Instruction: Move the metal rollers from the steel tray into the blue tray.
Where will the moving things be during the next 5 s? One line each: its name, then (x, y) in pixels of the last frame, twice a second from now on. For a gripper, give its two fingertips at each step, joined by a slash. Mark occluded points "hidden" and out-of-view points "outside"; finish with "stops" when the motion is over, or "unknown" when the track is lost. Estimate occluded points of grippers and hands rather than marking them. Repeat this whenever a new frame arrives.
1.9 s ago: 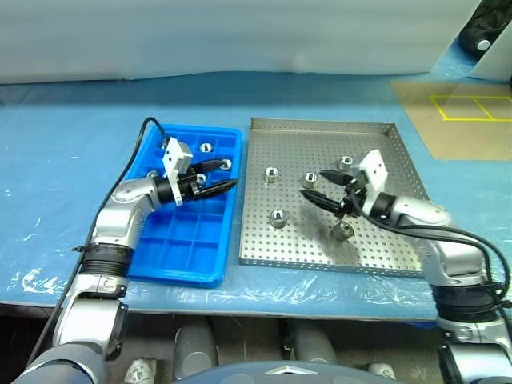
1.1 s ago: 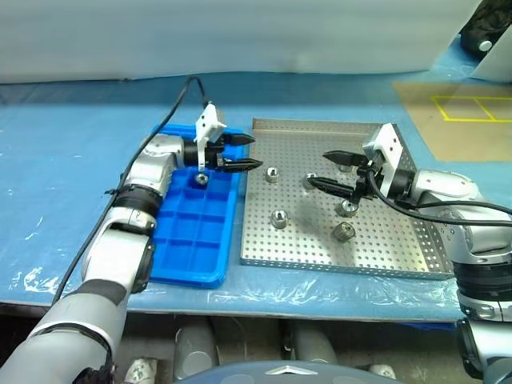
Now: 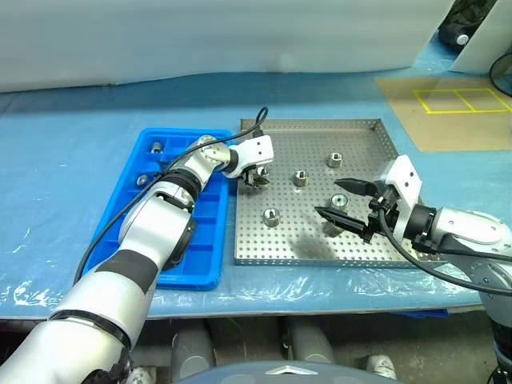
metal roller: (262, 174) (262, 174) (261, 176) (261, 164) (207, 163) (165, 187) (142, 207) (147, 202) hidden hidden hidden
metal roller: (271, 217) (271, 217) (269, 217) (271, 217) (279, 219) (287, 220) (296, 221) (296, 221) (292, 220) (287, 219) (280, 217)
metal roller: (338, 202) (338, 202) (336, 202) (338, 202) (346, 208) (355, 212) hidden hidden hidden hidden hidden
metal roller: (333, 227) (333, 227) (331, 227) (334, 227) (343, 231) (351, 236) (358, 241) (359, 242) (355, 239) (350, 236) (343, 231)
metal roller: (334, 160) (334, 160) (332, 159) (332, 158) hidden hidden (374, 172) (372, 171) (365, 169) (358, 166) (347, 162)
left gripper: (266, 166)/(269, 182) (264, 170)/(265, 187) (263, 170)/(263, 185) (260, 154)/(266, 169) (205, 153)/(214, 169) (165, 180)/(174, 194) (140, 201)/(150, 214) (144, 196)/(155, 208) (184, 178)/(195, 194) (232, 158)/(241, 180) (272, 166)/(276, 191)
right gripper: (334, 182)/(314, 207) (338, 182)/(316, 206) (341, 177)/(318, 202) (328, 169)/(308, 194) (292, 162)/(278, 189) (255, 166)/(249, 196) (224, 169)/(224, 201) (227, 170)/(226, 202) (247, 164)/(241, 194) (268, 157)/(258, 185) (307, 159)/(290, 184)

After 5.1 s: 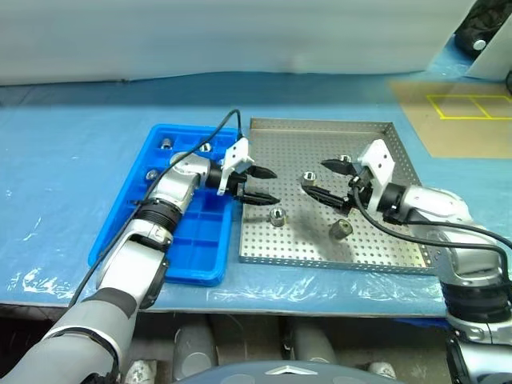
metal roller: hidden (127, 227) (126, 229) (122, 231) (121, 232) hidden (134, 221) (148, 214) (153, 210) hidden hidden
metal roller: (278, 217) (271, 216) (270, 217) (266, 217) (265, 214) (252, 193) (198, 205) (169, 210) (166, 199) (174, 189) (179, 191)
metal roller: (309, 179) (300, 178) (299, 178) (295, 178) (294, 178) (297, 178) (310, 181) hidden hidden hidden hidden
metal roller: hidden (339, 202) (338, 202) hidden hidden (335, 202) hidden (358, 212) hidden (359, 214) (361, 213)
metal roller: (341, 230) (334, 226) (332, 226) (329, 225) (328, 225) (330, 226) (342, 232) (354, 238) (358, 241) (355, 238) (355, 238)
metal roller: (344, 162) (334, 160) (333, 160) (328, 159) (327, 158) (330, 159) hidden hidden (370, 170) hidden hidden
left gripper: (278, 176)/(280, 201) (283, 200)/(281, 226) (279, 207)/(272, 234) (277, 210)/(271, 230) (276, 208)/(270, 226) (262, 186)/(260, 203) (207, 194)/(207, 212) (178, 198)/(183, 215) (172, 189)/(181, 204) (182, 178)/(193, 191) (206, 167)/(217, 185)
right gripper: (320, 162)/(301, 186) (334, 166)/(311, 190) (337, 169)/(313, 190) (339, 169)/(315, 189) (338, 166)/(313, 188) (322, 176)/(303, 200) (278, 174)/(270, 205) (248, 181)/(248, 213) (241, 181)/(242, 213) (246, 176)/(246, 208) (256, 171)/(253, 202)

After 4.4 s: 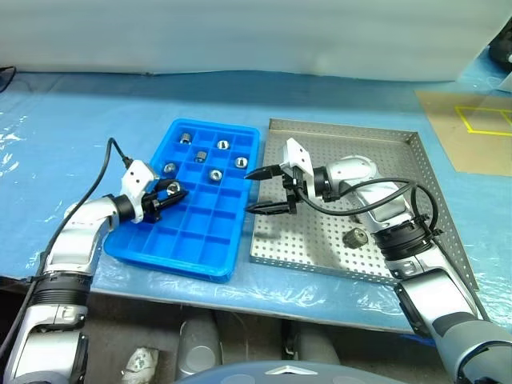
metal roller: (174, 189) (178, 190) (182, 192) (181, 194) (161, 203) (157, 205) (155, 206) (152, 208) (152, 208) (153, 208) hidden
metal roller: hidden hidden hidden (316, 182) (302, 178) (297, 177) (295, 176) (291, 174) (291, 174) (294, 174) (274, 173)
metal roller: (359, 214) (360, 214) (361, 213) (356, 209) (340, 202) (336, 200) (333, 199) (332, 198) (332, 198) (333, 198) (342, 202)
metal roller: (355, 238) (355, 238) (355, 237) (350, 234) (335, 227) (331, 225) (329, 224) (328, 223) (329, 222) (329, 222) (337, 227)
metal roller: hidden hidden hidden (357, 165) (336, 160) (331, 159) (328, 157) (325, 156) (326, 156) (327, 155) hidden
left gripper: (178, 181)/(188, 193) (201, 169)/(213, 186) (224, 157)/(237, 180) (259, 146)/(269, 173) (293, 159)/(303, 183) (295, 165)/(303, 187) (294, 166)/(302, 187) (290, 166)/(297, 183) (291, 166)/(297, 181) (292, 168)/(299, 181) (270, 168)/(280, 182)
right gripper: (244, 177)/(245, 209) (254, 172)/(252, 203) (265, 168)/(259, 197) (284, 163)/(274, 192) (335, 177)/(314, 201) (349, 181)/(325, 204) (352, 183)/(327, 206) (353, 183)/(327, 206) (348, 181)/(324, 204) (345, 176)/(321, 199) (321, 168)/(302, 193)

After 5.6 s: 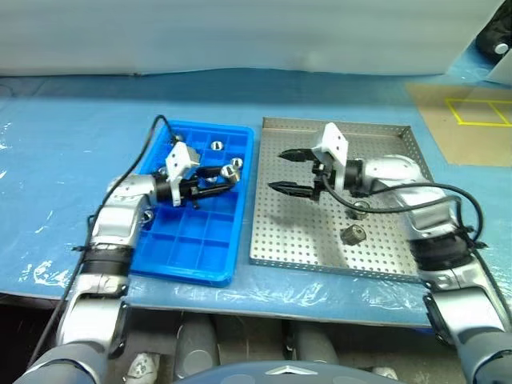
metal roller: hidden (184, 192) hidden (185, 191) (185, 191) (183, 191) hidden hidden hidden hidden (171, 196)
metal roller: (230, 174) (190, 186) (206, 191) (193, 211) (198, 224) (196, 226) (190, 228) (183, 231) stops
metal roller: (359, 210) hidden hidden hidden hidden (360, 210) (353, 207) (346, 203) (343, 200) (344, 196) (283, 174)
metal roller: (353, 235) (356, 239) (355, 239) (355, 238) (354, 237) (354, 234) (347, 231) (341, 228) (338, 226) (338, 226) (341, 229)
metal roller: hidden (367, 168) (367, 168) hidden hidden hidden hidden (339, 160) (339, 160) (339, 159) (344, 161)
left gripper: (226, 169)/(234, 185) (186, 182)/(196, 197) (202, 188)/(213, 202) (189, 208)/(198, 222) (198, 194)/(207, 222) (226, 140)/(237, 169) (247, 155)/(255, 184) (268, 169)/(274, 200) (276, 174)/(281, 206) (270, 172)/(276, 203) (221, 167)/(228, 199)
right gripper: (278, 155)/(267, 185) (238, 163)/(234, 194) (239, 163)/(236, 194) (246, 164)/(241, 194) (245, 163)/(241, 193) (273, 158)/(263, 186) (304, 170)/(290, 193) (335, 182)/(317, 200) (347, 188)/(330, 202) (344, 187)/(332, 199) (277, 166)/(271, 181)

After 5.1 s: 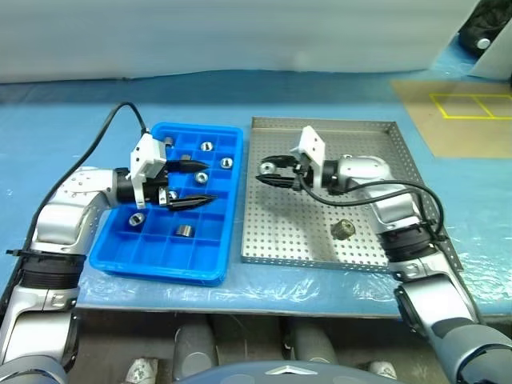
metal roller: (137, 219) hidden (154, 210) hidden hidden hidden hidden hidden hidden hidden hidden
metal roller: (171, 196) (186, 190) (187, 190) (188, 189) (189, 189) hidden hidden hidden hidden hidden (166, 200)
metal roller: (185, 231) (198, 226) (199, 224) (200, 224) (200, 223) (185, 230) (182, 232) stops
metal roller: (267, 169) (226, 193) (228, 191) (231, 194) (235, 198) hidden (215, 204) stops
metal roller: (342, 230) hidden hidden hidden (358, 238) (344, 230) (336, 228) (332, 225) (322, 222) (320, 212) (312, 195)
metal roller: (346, 162) (366, 170) (367, 170) hidden hidden (347, 163) (341, 162) stops
left gripper: (209, 166)/(217, 198) (170, 170)/(181, 201) (176, 170)/(188, 201) (196, 169)/(208, 200) (222, 168)/(233, 198) (260, 167)/(266, 198) (264, 171)/(268, 202) (259, 175)/(263, 205) (258, 175)/(262, 206) (258, 174)/(262, 206) (244, 166)/(250, 196)
right gripper: (261, 161)/(255, 177) (218, 186)/(218, 202) (220, 184)/(220, 201) (236, 171)/(233, 191) (264, 150)/(255, 174) (334, 188)/(320, 208) (351, 205)/(333, 223) (343, 210)/(329, 228) (328, 214)/(319, 227) (326, 210)/(318, 220) (318, 194)/(311, 205)

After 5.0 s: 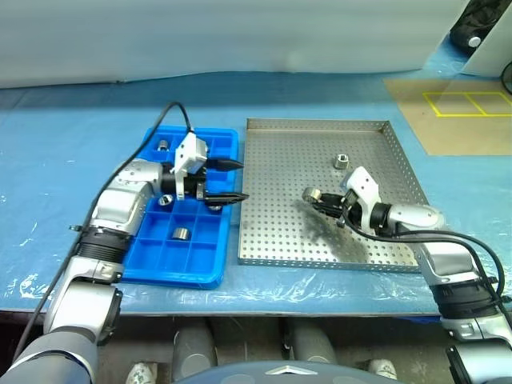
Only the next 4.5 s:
metal roller: hidden (137, 220) (154, 210) (159, 208) (160, 208) hidden hidden hidden hidden hidden
metal roller: (166, 200) (171, 197) (187, 191) (192, 190) (192, 189) hidden hidden hidden hidden hidden
metal roller: (182, 234) (185, 232) (199, 226) (204, 224) (204, 223) (200, 223) (194, 226) (189, 227) stops
metal roller: (215, 205) (219, 202) (234, 200) (238, 199) (239, 198) (235, 198) (229, 200) (224, 201) stops
metal roller: (312, 195) (251, 190) (223, 218) (221, 245) (226, 247) (222, 248) (216, 249) (212, 250) stops
metal roller: (342, 162) (346, 163) (368, 171) (374, 174) (373, 173) hidden hidden hidden (351, 164) (352, 165)
left gripper: (244, 166)/(250, 196) (212, 170)/(220, 201) (158, 182)/(173, 212) (161, 188)/(177, 219) (182, 176)/(196, 206) (210, 165)/(222, 195) (235, 160)/(246, 190) (248, 157)/(259, 186) (248, 158)/(259, 188) (247, 162)/(258, 191)
right gripper: (318, 194)/(311, 205) (254, 186)/(250, 200) (227, 211)/(229, 226) (215, 233)/(222, 255) (226, 208)/(230, 232) (262, 177)/(259, 196) (308, 155)/(300, 166) (339, 143)/(328, 149) (353, 146)/(344, 154) (350, 155)/(336, 163)

